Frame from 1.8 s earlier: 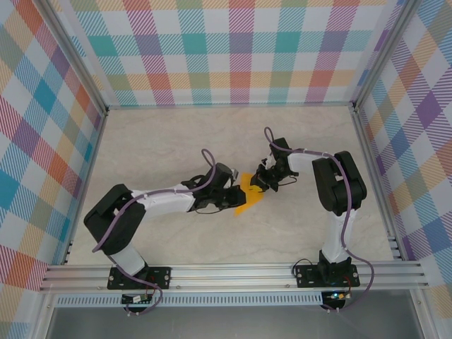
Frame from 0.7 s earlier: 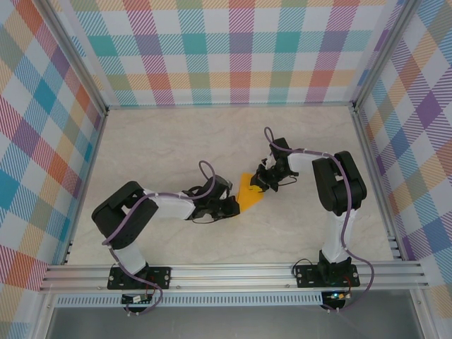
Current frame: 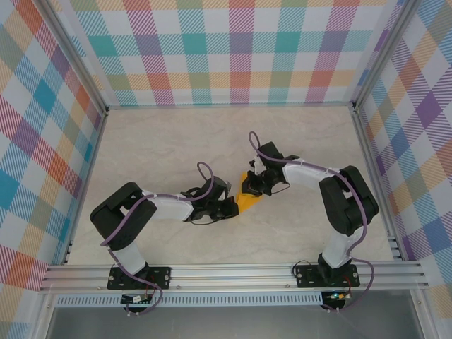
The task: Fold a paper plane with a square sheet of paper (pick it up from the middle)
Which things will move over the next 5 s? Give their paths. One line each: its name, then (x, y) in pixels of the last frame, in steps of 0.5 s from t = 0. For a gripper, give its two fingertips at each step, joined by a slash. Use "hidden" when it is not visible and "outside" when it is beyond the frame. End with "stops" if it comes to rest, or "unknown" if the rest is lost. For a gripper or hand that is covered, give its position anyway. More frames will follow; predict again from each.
orange folded paper: (249, 191) (249, 191) (249, 191) (249, 191) (249, 191) (249, 191) (248, 191) (248, 191) (243, 182) (237, 171) (234, 165)
robot's left gripper: (237, 212)/(237, 212) (237, 212)/(237, 212) (236, 213)/(236, 213) (236, 213)/(236, 213) (236, 213)/(236, 213) (232, 202)/(239, 200) (211, 194)/(226, 188) (205, 198)/(223, 190) (207, 198)/(223, 188) (221, 184)/(230, 172) (227, 176)/(230, 170)
robot's right gripper: (242, 193)/(242, 194) (239, 205)/(239, 205) (240, 201)/(241, 201) (245, 191)/(246, 191) (258, 172)/(259, 172) (259, 171)/(267, 176) (251, 183)/(257, 188) (245, 188)/(250, 192) (243, 182)/(243, 183) (233, 158)/(233, 159) (232, 160)/(232, 161)

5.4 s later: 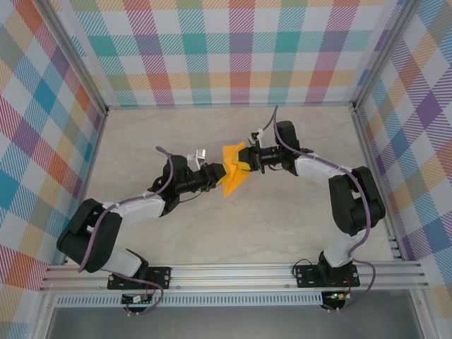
orange folded paper: (235, 167) (232, 167) (206, 174) (199, 178) (205, 180) (208, 181) (208, 181) (211, 182) (219, 184) stops
robot's left gripper: (228, 173)/(229, 171) (225, 172)/(226, 172) (199, 170)/(200, 170) (200, 172)/(201, 172) (211, 185)/(220, 188) (198, 169)/(219, 165) (154, 194)/(174, 180) (153, 194)/(173, 180) (159, 192)/(179, 178) (171, 190)/(188, 176) (193, 191)/(205, 180)
robot's right gripper: (232, 162)/(233, 163) (234, 163)/(237, 169) (249, 157)/(263, 165) (263, 166)/(283, 175) (270, 176)/(291, 185) (250, 186)/(271, 191) (196, 190)/(215, 192) (199, 197)/(217, 196) (217, 197)/(234, 191) (215, 191)/(232, 191) (220, 186)/(235, 191)

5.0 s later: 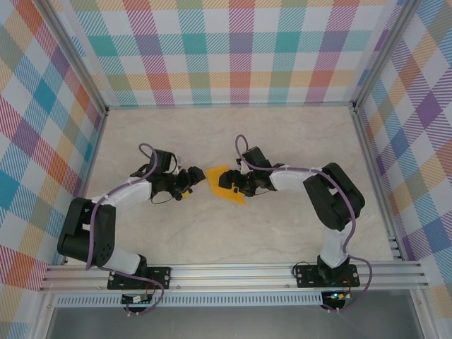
robot's left gripper: (193, 190)/(205, 179) (208, 191)/(217, 184) (215, 190)/(221, 185) (219, 187)/(219, 187) (221, 184)/(221, 183) (220, 184)/(221, 183) (219, 185)/(220, 185) (210, 182)/(217, 177) (195, 181)/(206, 172) (196, 181)/(210, 171) (208, 185)/(223, 174)
robot's right gripper: (220, 186)/(234, 191) (223, 183)/(235, 190) (224, 183)/(235, 190) (229, 184)/(242, 186) (232, 195)/(245, 185) (223, 199)/(231, 188) (221, 193)/(225, 186) (221, 191)/(221, 191) (224, 189)/(224, 189) (228, 183)/(228, 183) (231, 182)/(231, 182)

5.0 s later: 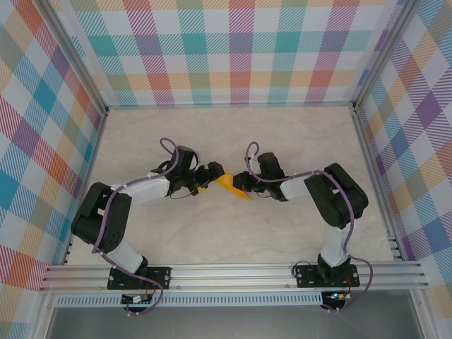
robot's left gripper: (208, 185)/(224, 174) (214, 184)/(228, 174) (220, 183)/(233, 174) (222, 183)/(231, 176) (222, 184)/(230, 179) (226, 184)/(233, 179) stops
robot's right gripper: (231, 182)/(231, 182) (235, 183)/(235, 183) (237, 183)/(237, 183) (235, 189)/(235, 189) (234, 190)/(235, 191) (234, 190)/(235, 191) (233, 190)/(234, 191) (233, 189)/(234, 191) (237, 188)/(243, 190) (238, 193)/(244, 191) (236, 194)/(239, 193)

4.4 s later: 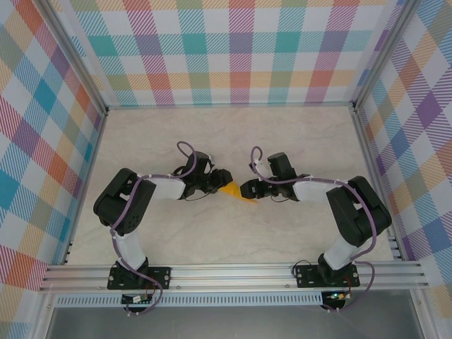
robot's right gripper: (239, 192)/(245, 191) (236, 195)/(240, 193) (237, 195)/(237, 195) (234, 196)/(234, 196) (235, 191)/(235, 191) (236, 191)/(236, 191) stops

